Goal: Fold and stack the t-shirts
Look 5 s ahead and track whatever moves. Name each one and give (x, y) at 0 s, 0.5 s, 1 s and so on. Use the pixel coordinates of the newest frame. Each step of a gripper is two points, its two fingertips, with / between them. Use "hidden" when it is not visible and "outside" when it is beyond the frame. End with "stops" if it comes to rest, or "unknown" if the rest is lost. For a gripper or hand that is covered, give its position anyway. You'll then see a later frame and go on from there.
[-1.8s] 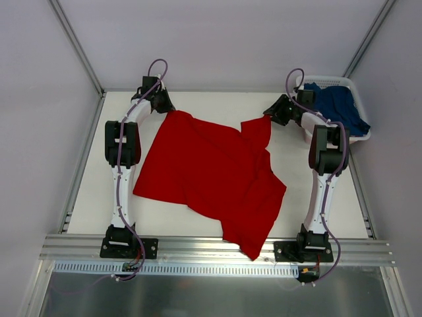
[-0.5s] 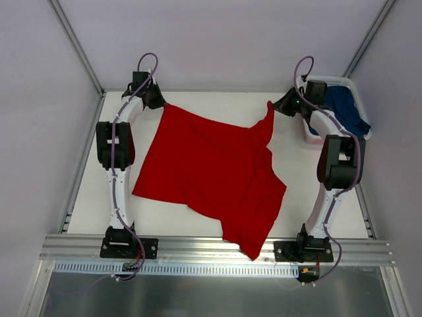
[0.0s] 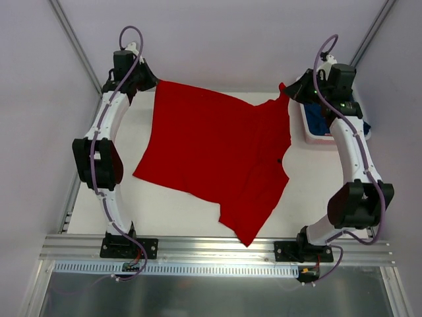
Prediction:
red t-shirt: (217, 150) (224, 138) (226, 139) (219, 160) (211, 183) (218, 176) (219, 172) (217, 173) (218, 167) (216, 165) (215, 164)
robot's left gripper: (158, 80)/(158, 80) (141, 68)/(141, 68) (104, 63)/(104, 63) (59, 99)/(59, 99) (89, 102)/(89, 102) (121, 130)/(121, 130) (131, 133)/(131, 133) (142, 130)/(142, 130) (155, 113)/(155, 113) (155, 113)/(155, 113) (148, 109)/(148, 109)
robot's right gripper: (285, 90)/(285, 90) (302, 87)/(302, 87) (331, 94)/(331, 94) (370, 129)/(370, 129) (337, 113)/(337, 113) (306, 103)/(306, 103) (284, 103)/(284, 103) (270, 101)/(270, 101) (268, 92)/(268, 92) (269, 100)/(269, 100) (270, 102)/(270, 102)

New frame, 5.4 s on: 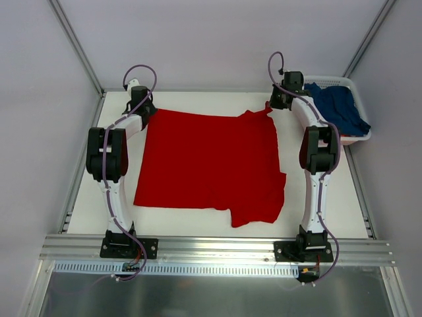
red t-shirt: (213, 163) (212, 164) (213, 167) (214, 173) stops
robot's left gripper: (151, 108)/(151, 108) (149, 113)/(149, 113) (147, 120)/(147, 120) (142, 130)/(142, 130) (143, 138)/(143, 138) (143, 143)/(143, 143) (143, 145)/(143, 145) (143, 149)/(143, 149) (135, 153)/(149, 143) stops
robot's right gripper: (269, 106)/(269, 106) (267, 110)/(267, 110) (270, 121)/(270, 121) (275, 131)/(275, 131) (274, 143)/(274, 143) (273, 151)/(273, 151) (273, 154)/(273, 154) (273, 159)/(273, 159) (271, 157)/(279, 159) (270, 151)/(276, 152) (267, 146)/(272, 148)

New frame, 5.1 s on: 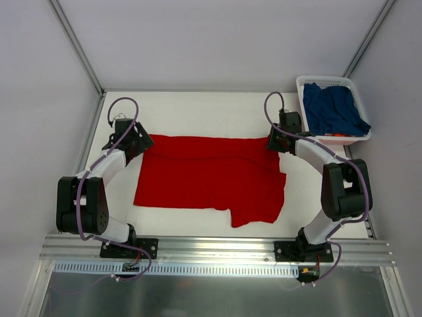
robot's left gripper: (136, 151)/(150, 142) (136, 151)/(150, 142) (137, 151)/(151, 142) (138, 151)/(152, 142) (140, 152)/(153, 143) (140, 152)/(153, 143) (140, 152)/(153, 143) (140, 152)/(153, 143) (140, 151)/(153, 142) (141, 154)/(154, 145) (145, 167)/(158, 159)
robot's right gripper: (267, 146)/(272, 147) (267, 156)/(271, 157) (265, 167)/(267, 167) (261, 161)/(264, 161) (251, 147)/(256, 148) (251, 149)/(254, 150) (252, 154)/(253, 154) (252, 152)/(252, 152) (249, 166)/(249, 166) (242, 177)/(249, 176) (251, 182)/(258, 182)

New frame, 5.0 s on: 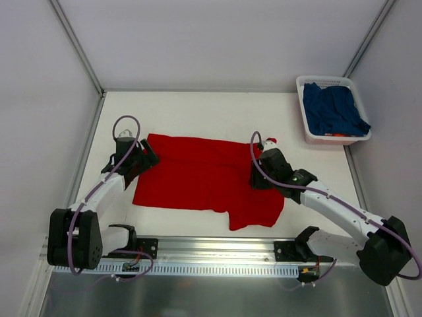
robot's left gripper: (145, 166)/(158, 158) (150, 183)/(163, 175) (151, 187)/(164, 179) (146, 192)/(159, 184) (145, 194)/(157, 185) (139, 195)/(152, 186) (128, 195)/(142, 184) (134, 196)/(147, 185) (141, 198)/(152, 187) (139, 203)/(150, 192) (130, 208)/(142, 197)
robot's right gripper: (250, 181)/(257, 180) (257, 192)/(264, 191) (256, 209)/(263, 209) (255, 221)/(263, 219) (254, 227)/(263, 225) (253, 226)/(264, 224) (252, 225)/(264, 223) (255, 223)/(265, 221) stops

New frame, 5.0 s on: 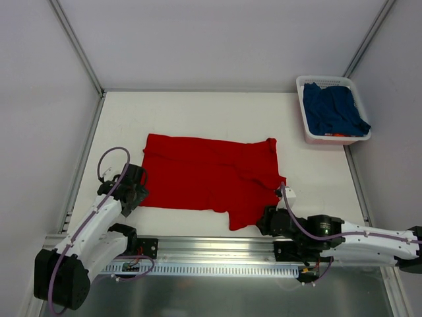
robot's left gripper: (130, 208)/(142, 197) (134, 210)/(143, 201) (138, 200)/(139, 199) (140, 197)/(140, 197) stops
robot's right gripper: (257, 223)/(267, 221) (259, 222)/(269, 221) (260, 223)/(269, 221) (259, 225)/(271, 223) (265, 227)/(277, 226) (266, 222)/(279, 221) (265, 224)/(278, 222) (261, 224)/(269, 223) (260, 224)/(266, 223) (259, 223)/(270, 223) (259, 226)/(269, 226)

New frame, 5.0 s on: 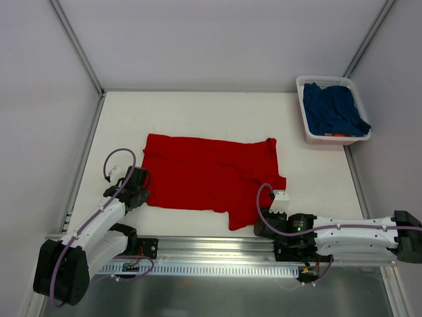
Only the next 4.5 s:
red t-shirt: (213, 178) (213, 178) (214, 177) (215, 170) (214, 164) (213, 161) (213, 159) (211, 155) stops
robot's left gripper: (143, 196)/(143, 196) (143, 196)/(143, 196) (144, 184)/(144, 184) (143, 170)/(143, 170) (143, 157)/(143, 157) (141, 144)/(141, 144) (148, 138)/(148, 138) (147, 134)/(147, 134) (148, 134)/(148, 134) (141, 137)/(155, 124)
robot's right gripper: (259, 226)/(269, 226) (262, 226)/(262, 226) (263, 213)/(263, 213) (276, 192)/(276, 192) (280, 181)/(280, 181) (277, 168)/(277, 168) (273, 156)/(273, 156) (272, 152)/(272, 152) (272, 151)/(272, 151) (267, 149)/(278, 151)

